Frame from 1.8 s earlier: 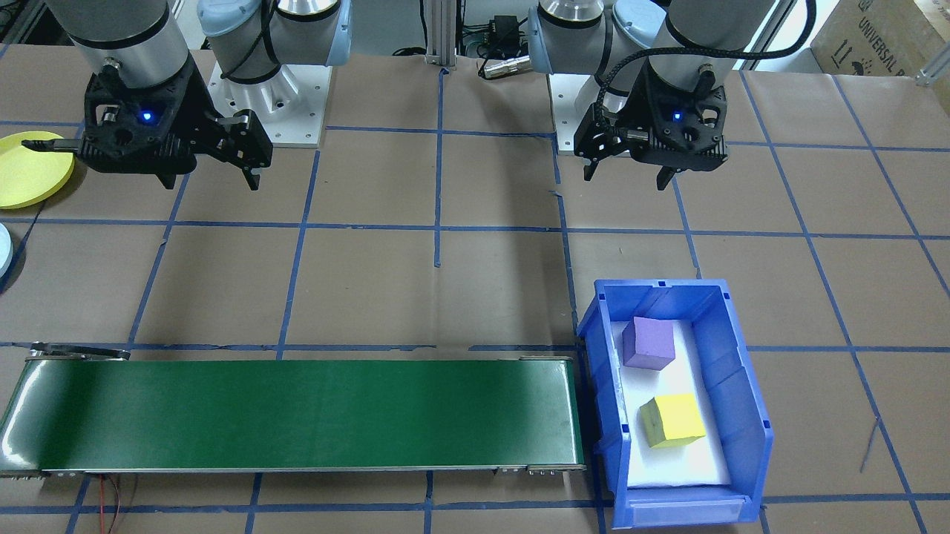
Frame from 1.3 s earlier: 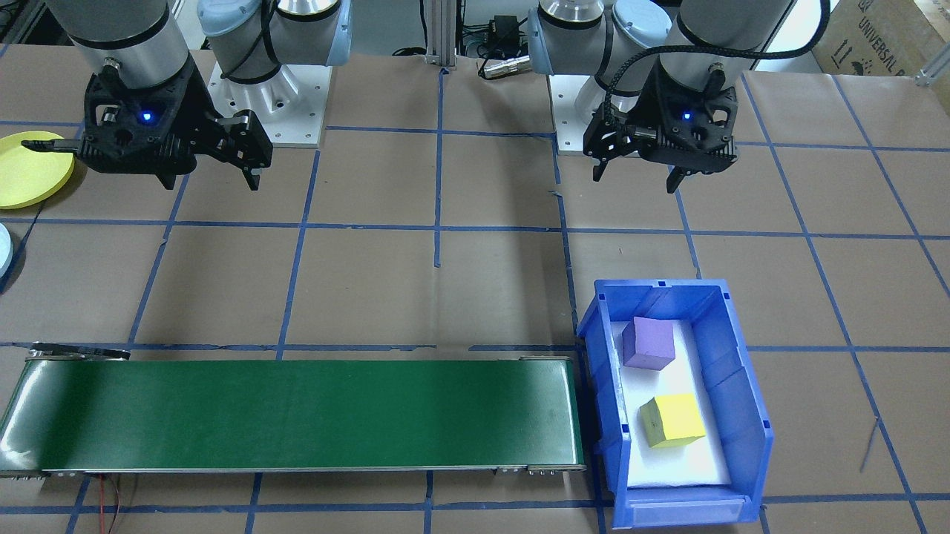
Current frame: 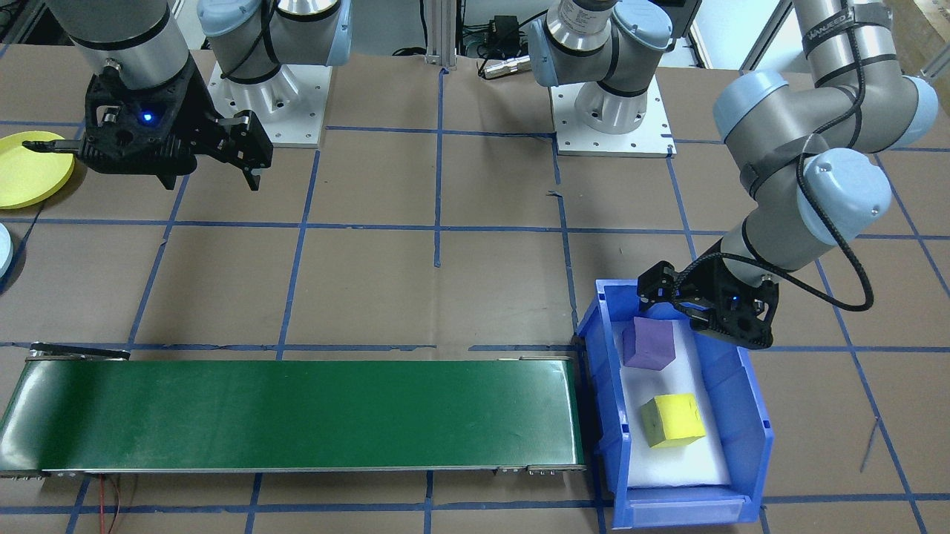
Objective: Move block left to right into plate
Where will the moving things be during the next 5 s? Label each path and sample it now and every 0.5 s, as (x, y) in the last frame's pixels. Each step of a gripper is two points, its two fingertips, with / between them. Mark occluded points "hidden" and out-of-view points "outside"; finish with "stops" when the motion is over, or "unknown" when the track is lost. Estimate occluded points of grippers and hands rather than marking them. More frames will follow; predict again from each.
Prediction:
purple cube: (649, 343) (648, 343) (647, 344) (647, 342) (655, 329) (663, 317) (625, 341) (583, 367) (542, 392) (518, 392) (494, 392)
robot's left gripper: (700, 325)/(645, 308) (681, 332)/(628, 315) (674, 341)/(626, 326) (650, 343)/(635, 338) (676, 345)/(658, 339) (666, 311)/(644, 303) (603, 347)/(581, 339) (588, 386)/(531, 363) (594, 385)/(532, 360) (686, 386)/(617, 361) (725, 395)/(661, 383)

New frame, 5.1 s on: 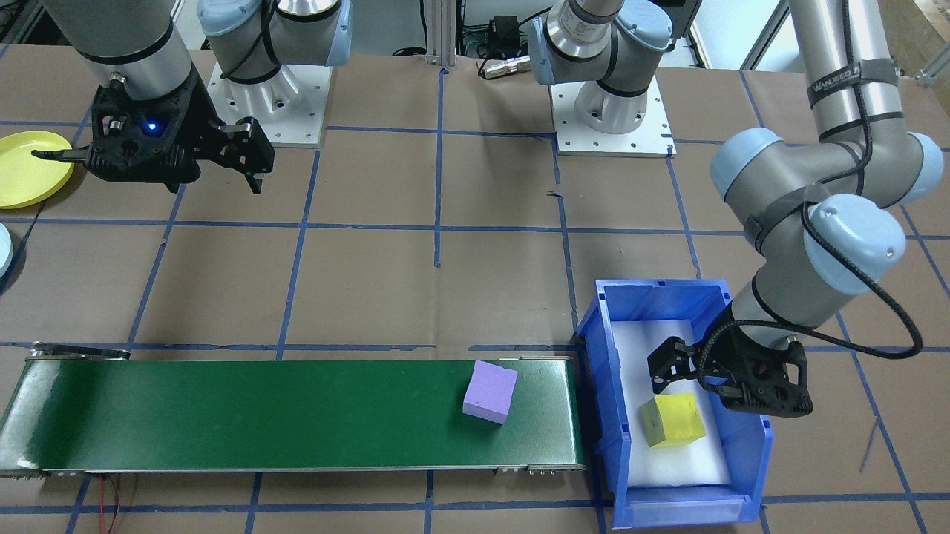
purple cube: (490, 392) (466, 392) (441, 392) (415, 393) (390, 393) (365, 393) (341, 393) (316, 393) (292, 393) (267, 394) (242, 394)
yellow cube: (672, 420) (672, 420) (683, 416) (700, 410) (672, 406) (615, 404) (558, 401) (531, 408) (510, 411) (487, 411) (461, 411)
robot's left gripper: (721, 396)/(659, 388) (696, 403)/(643, 408) (670, 422)/(655, 423) (697, 420)/(680, 421) (658, 383)/(635, 383) (579, 366)/(556, 365) (571, 390)/(519, 389) (577, 393)/(514, 389) (606, 356)/(539, 349) (682, 296)/(614, 290) (695, 199)/(625, 191)
robot's right gripper: (256, 189)/(180, 188) (255, 189)/(179, 188) (255, 190)/(179, 189) (253, 190)/(176, 189) (242, 193)/(166, 191) (202, 247)/(128, 241) (142, 309)/(75, 296) (160, 367)/(97, 362) (174, 389)/(114, 387) (189, 393)/(132, 392) (198, 391)/(144, 388)

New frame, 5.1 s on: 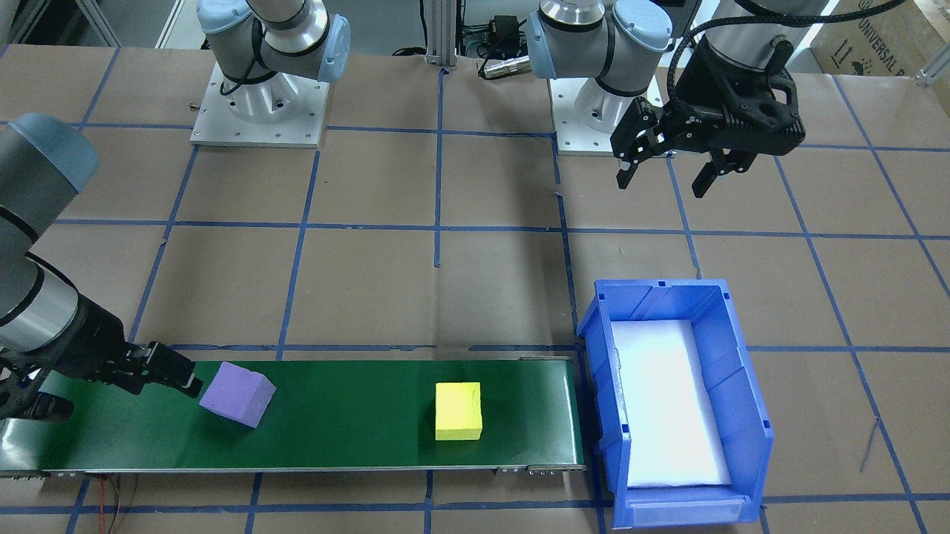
purple cube: (237, 395) (216, 395) (195, 394) (172, 394) (149, 393) hidden hidden hidden hidden hidden hidden
yellow cube: (457, 411) (434, 411) (411, 411) (390, 411) (370, 411) (344, 411) (317, 411) (290, 411) (264, 411) (239, 411) (214, 411)
robot's right gripper: (198, 392)/(144, 389) (199, 408)/(150, 398) (200, 414)/(152, 402) (193, 412)/(145, 400) (148, 408)/(125, 402) (70, 392)/(62, 390) outside outside outside outside (74, 344)/(21, 337)

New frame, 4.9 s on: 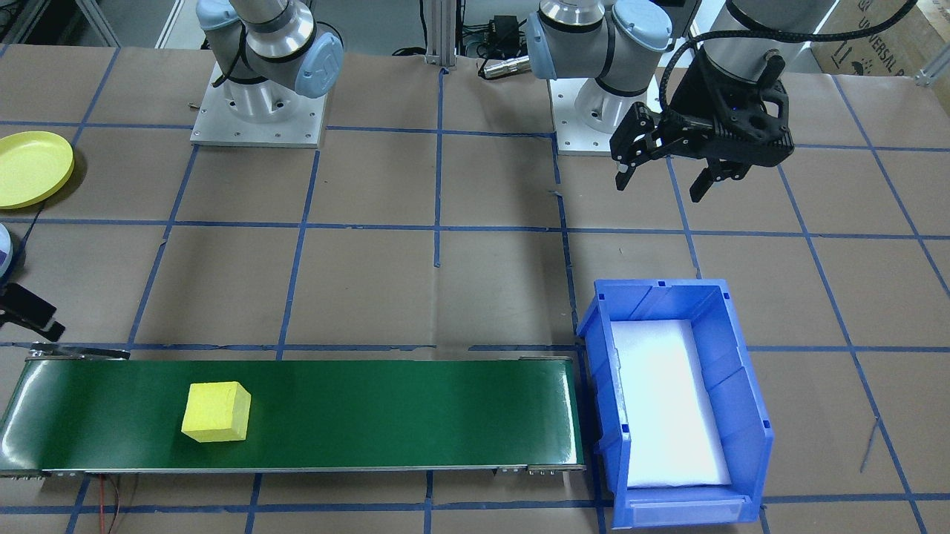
yellow cube: (217, 411) (193, 411) (170, 412) (146, 412) (94, 343) (39, 266) (4, 205) (5, 173) (21, 162) (39, 162) (39, 162)
robot's right gripper: (60, 337)/(5, 330) (161, 366)/(103, 368) (183, 393)/(127, 395) (165, 411)/(141, 411) (94, 393)/(81, 392) (21, 265)/(10, 263) outside (12, 151)/outside (13, 158)/outside (22, 235)/outside (157, 267)/(90, 258)

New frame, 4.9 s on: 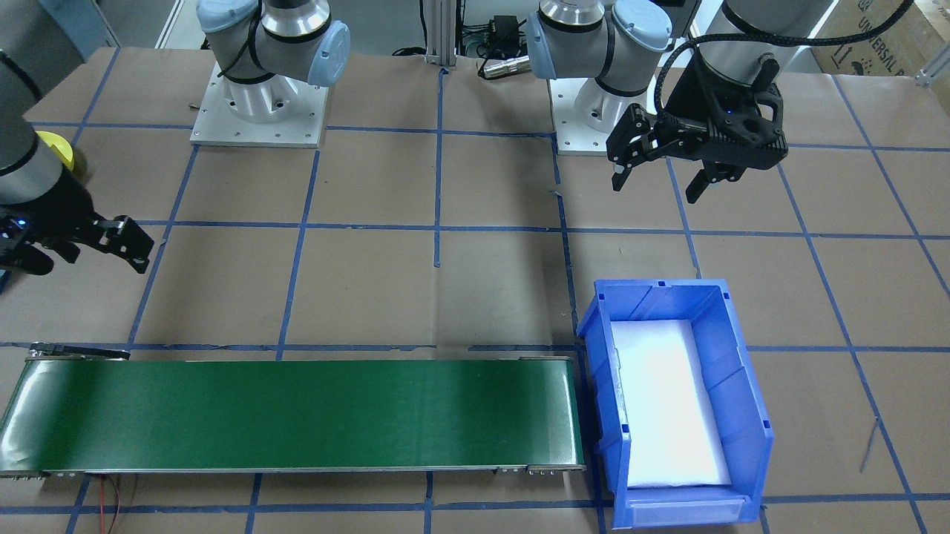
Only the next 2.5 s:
robot's right gripper: (143, 268)/(78, 258) (250, 226)/(178, 220) (262, 209)/(186, 202) (252, 215)/(178, 207) stops

